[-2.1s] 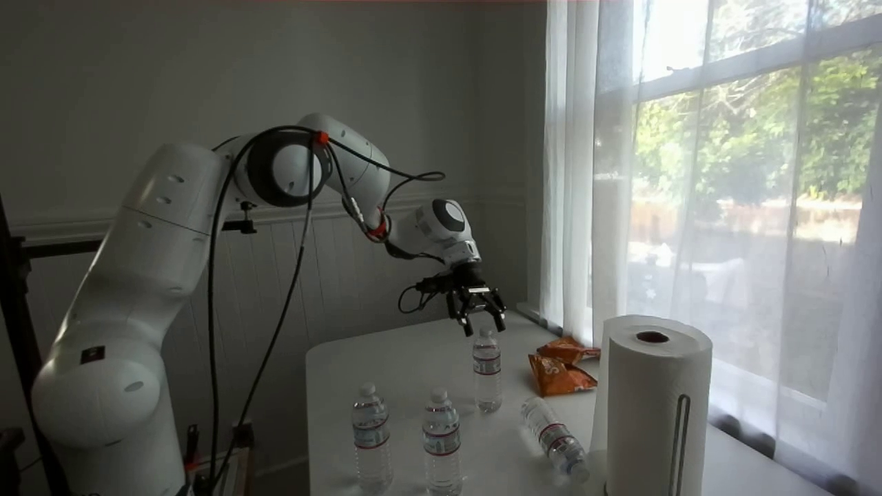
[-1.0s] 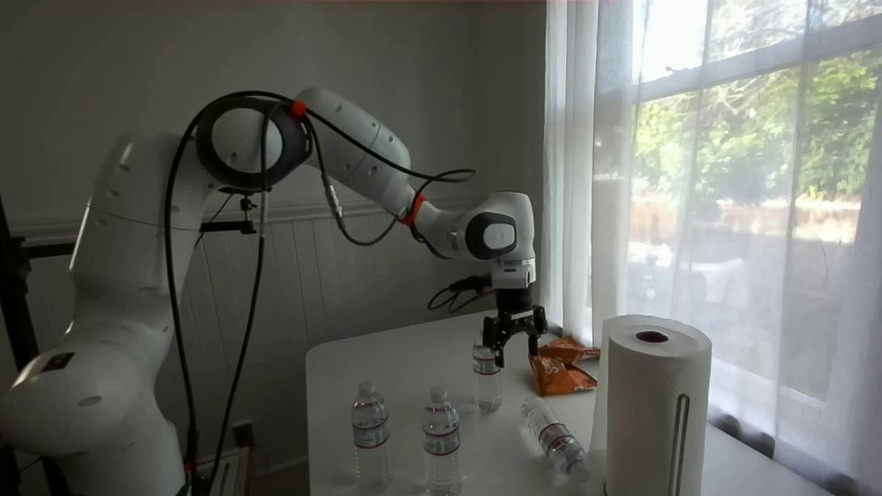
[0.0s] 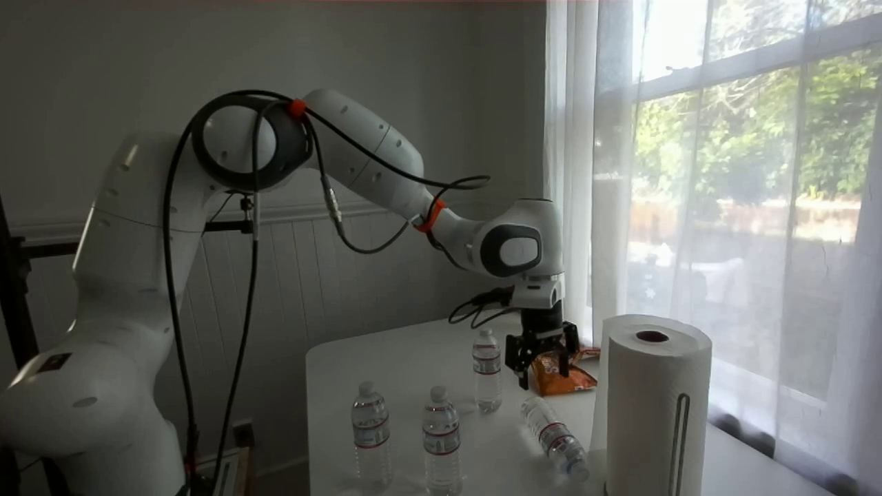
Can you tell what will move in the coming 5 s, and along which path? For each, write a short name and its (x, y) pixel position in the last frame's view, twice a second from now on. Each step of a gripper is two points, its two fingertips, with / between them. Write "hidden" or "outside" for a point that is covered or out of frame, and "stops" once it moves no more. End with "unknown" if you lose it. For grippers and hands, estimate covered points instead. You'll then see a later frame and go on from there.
clear plastic water bottle: (553, 437) (553, 437) (553, 437) (553, 437) (554, 437) (557, 435) (561, 429) (565, 422) (558, 423) (555, 440) (557, 452)
gripper: (526, 389)/(563, 377) (538, 410)/(577, 398) (537, 433)/(578, 423) (540, 447)/(581, 438) (547, 453)/(577, 447) (556, 449)/(575, 444) (559, 443)/(577, 437) (568, 431)/(586, 424) (558, 432)/(578, 428) (554, 449)/(577, 446) (560, 470)/(587, 469)

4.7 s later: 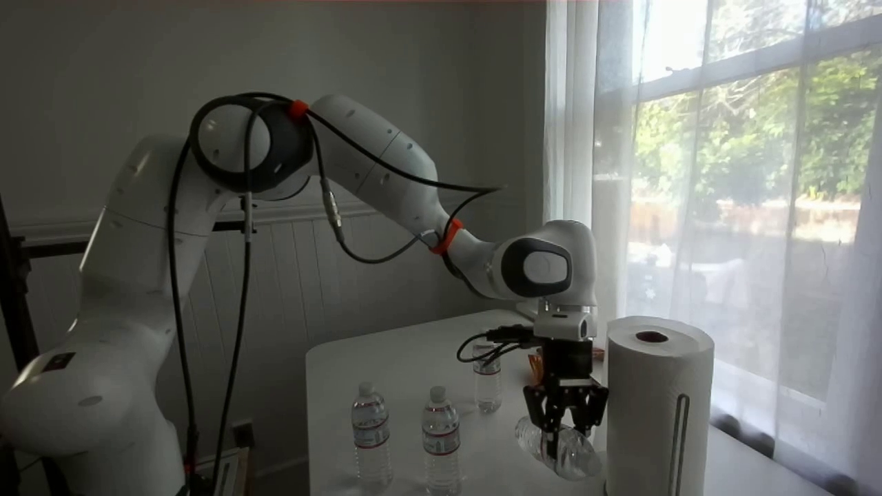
clear plastic water bottle: (555, 448) (557, 455) (559, 462) (562, 469) (576, 470) (580, 464) (581, 459) (576, 458) stops
gripper: (555, 456)/(579, 454) (561, 474)/(589, 473) (550, 474)/(579, 475) (549, 469)/(579, 471) (566, 466)/(595, 467) (571, 456)/(598, 456) (573, 450)/(599, 449) (566, 446)/(592, 444) (565, 446)/(591, 444) (555, 443)/(597, 441) (551, 425)/(605, 422)

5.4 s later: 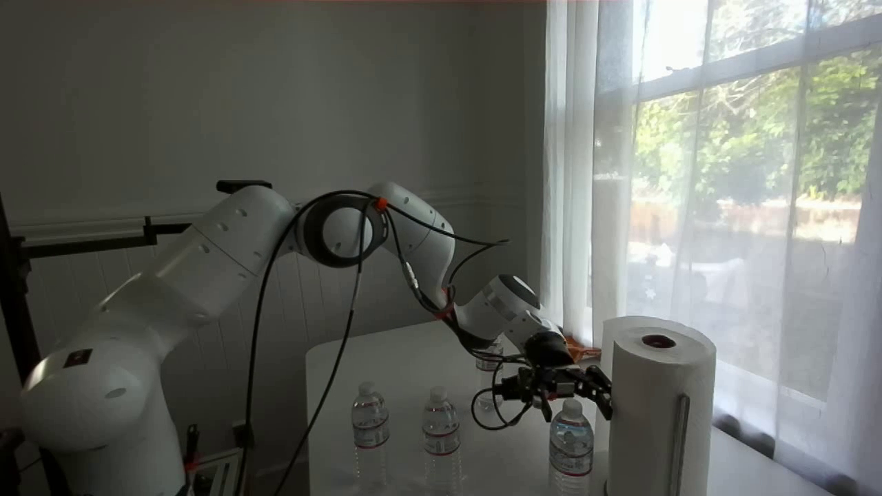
gripper: (553, 416)/(608, 412) (557, 395)/(613, 391) (554, 368)/(612, 366) (542, 337)/(601, 337) (541, 324)/(597, 321) (540, 312)/(591, 305) (536, 307)/(581, 297) (523, 309)/(558, 296) (489, 314)/(518, 306) (481, 321)/(502, 317) (483, 323)/(498, 317)

